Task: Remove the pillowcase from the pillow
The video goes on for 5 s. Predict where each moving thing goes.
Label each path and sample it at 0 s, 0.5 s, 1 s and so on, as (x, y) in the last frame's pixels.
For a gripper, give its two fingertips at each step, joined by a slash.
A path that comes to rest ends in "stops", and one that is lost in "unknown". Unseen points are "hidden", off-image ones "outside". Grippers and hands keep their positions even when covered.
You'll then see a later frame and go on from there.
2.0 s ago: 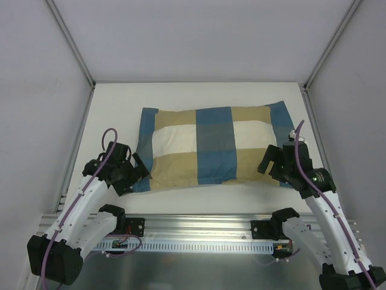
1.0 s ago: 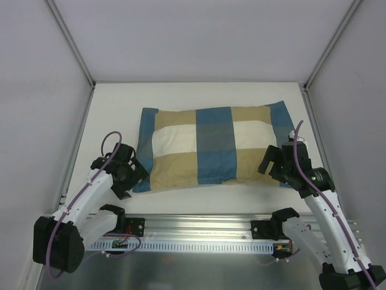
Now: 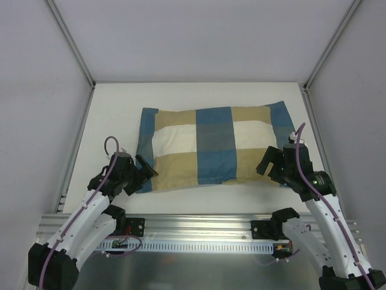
blue, tan and cream checked pillowcase: (214, 146) (214, 146) (216, 145) (216, 144) (213, 147) (209, 149) (209, 149) (212, 144) (214, 142) (196, 173) (196, 169)
robot's left gripper: (141, 186)/(157, 173) (158, 195)/(169, 177) (158, 191)/(166, 172) (161, 175)/(162, 174) (148, 166)/(148, 166) (143, 169)/(144, 168) (144, 170)/(144, 170) (144, 170)/(145, 169) (132, 120)/(132, 120) (95, 127)/(95, 127) (137, 118)/(156, 109)
robot's right gripper: (258, 168)/(278, 176) (257, 169)/(277, 177) (257, 169)/(277, 177) (258, 168)/(278, 177) (274, 166)/(289, 181) (270, 174)/(280, 192) (268, 177)/(275, 194) (274, 180)/(274, 180) (307, 124)/(307, 124) (310, 132)/(310, 132) (280, 131)/(294, 147)

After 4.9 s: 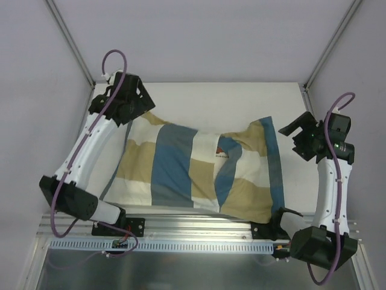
blue, tan and cream checked pillowcase: (195, 169) (198, 166) (198, 164) (198, 164) (198, 164) (198, 160) (200, 153) stops
cream pillow with printed design: (197, 168) hidden hidden hidden hidden (199, 158) (200, 152) (201, 152) (201, 152) (202, 153) (199, 152)
robot's left gripper: (133, 116)/(151, 106) (177, 136)/(196, 135) (207, 163)/(218, 164) (207, 166)/(208, 167) (202, 164)/(203, 164) (192, 162)/(193, 162) (185, 157)/(187, 156) (213, 151)/(231, 152) (218, 158)/(238, 160) (224, 164)/(237, 166) (225, 160)/(226, 160)
robot's right gripper: (281, 131)/(294, 147) (257, 149)/(275, 159) (254, 166)/(272, 175) (239, 165)/(258, 171) (227, 154)/(243, 157) (255, 155)/(255, 155) (260, 176)/(260, 176) (259, 171)/(259, 171) stops

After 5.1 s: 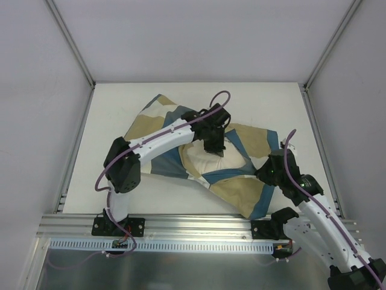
blue, tan and cream checked pillowcase: (198, 153) (201, 155) (201, 155) (203, 156) (190, 152) stops
robot's left gripper: (222, 155)/(222, 155) (212, 152)/(213, 152) (212, 166)/(230, 167) (217, 171)/(222, 171) (200, 161)/(201, 161) (184, 157)/(184, 157) (212, 166)/(228, 166) (215, 170)/(229, 170) (215, 164)/(216, 164) (204, 144)/(204, 143) (206, 169)/(225, 167)
robot's right gripper: (257, 172)/(257, 172) (260, 171)/(260, 171) (246, 167)/(263, 175) (240, 180)/(252, 186) (238, 176)/(238, 176) (235, 171)/(235, 171) (236, 172)/(236, 172) (237, 174)/(237, 174) (239, 176)/(239, 176) (242, 176)/(242, 176) (242, 175)/(256, 180)

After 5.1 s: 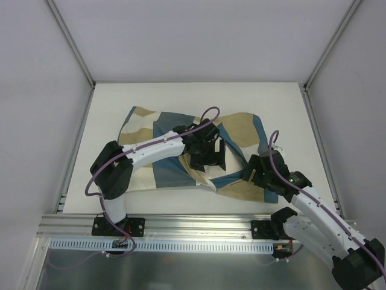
blue, tan and cream checked pillowcase: (191, 153) (192, 154) (191, 154) (185, 154) (182, 155) (181, 156) (183, 156) stops
cream pillow with printed design: (192, 153) (193, 153) (192, 153) (186, 153) (184, 154) stops
robot's left gripper: (205, 170)/(225, 168) (213, 172)/(217, 172) (213, 169)/(214, 169) (206, 165)/(207, 165) (203, 159)/(204, 159) (213, 166)/(214, 166) (218, 170)/(236, 170) (216, 172)/(234, 174) (220, 174)/(229, 175) (224, 171)/(225, 171) (222, 164)/(223, 164)
robot's right gripper: (243, 175)/(259, 182) (238, 169)/(257, 175) (243, 172)/(251, 175) (243, 172)/(243, 172) (241, 172)/(241, 172) (237, 174)/(250, 180) (238, 178)/(238, 178) (236, 178)/(236, 178) (236, 178)/(236, 178) (239, 178)/(239, 178) (239, 174)/(239, 174)

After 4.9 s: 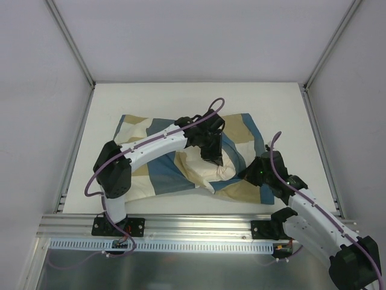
blue, tan and cream checked pillowcase: (186, 157) (187, 158) (187, 158) (181, 158) (180, 158) (180, 158) (181, 159) (184, 160) (182, 162) stops
cream pillow with printed design: (185, 156) (184, 157) (184, 158) (177, 157) (176, 156) (176, 156) (177, 157) (179, 159) (177, 161) stops
robot's left gripper: (222, 164)/(222, 164) (218, 169)/(219, 169) (217, 173)/(217, 173) (210, 174)/(215, 174) (199, 174)/(216, 174) (200, 174)/(218, 174) (208, 162)/(229, 164) (214, 166)/(222, 168) (215, 172)/(216, 172) (209, 173)/(222, 176) (200, 175)/(219, 179)
robot's right gripper: (239, 174)/(239, 174) (244, 170)/(244, 170) (244, 169)/(244, 170) (228, 180)/(228, 180) (229, 164)/(246, 167) (230, 158)/(235, 159) (236, 155)/(236, 155) (234, 157)/(234, 157) (242, 150)/(242, 150) (231, 151)/(244, 156) (221, 166)/(234, 167)

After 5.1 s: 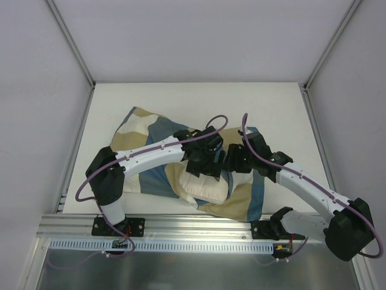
blue, tan and cream checked pillowcase: (181, 164) (185, 163) (191, 162) (191, 164) (190, 164) (191, 164) (190, 163) (188, 161) (188, 161) (190, 166) (190, 166)
cream pillow with printed design: (176, 162) (181, 161) (186, 161) (185, 162) (183, 163) (182, 164) (181, 163) (180, 162) (180, 162) (182, 167) (182, 167)
robot's left gripper: (200, 176)/(219, 180) (204, 176)/(224, 180) (217, 172)/(234, 175) (217, 177)/(218, 177) (212, 177)/(213, 177) (211, 177)/(212, 177) (207, 180)/(207, 180) (203, 184)/(204, 184) (205, 181)/(206, 181) (208, 178)/(222, 181) (185, 163)/(204, 164)
robot's right gripper: (222, 167)/(231, 168) (239, 160)/(239, 160) (238, 159)/(238, 159) (244, 155)/(244, 155) (245, 148)/(245, 148) (247, 143)/(247, 143) (245, 141)/(245, 141) (242, 138)/(242, 138) (242, 141)/(242, 141) (252, 131)/(265, 142) (229, 172)/(244, 178)

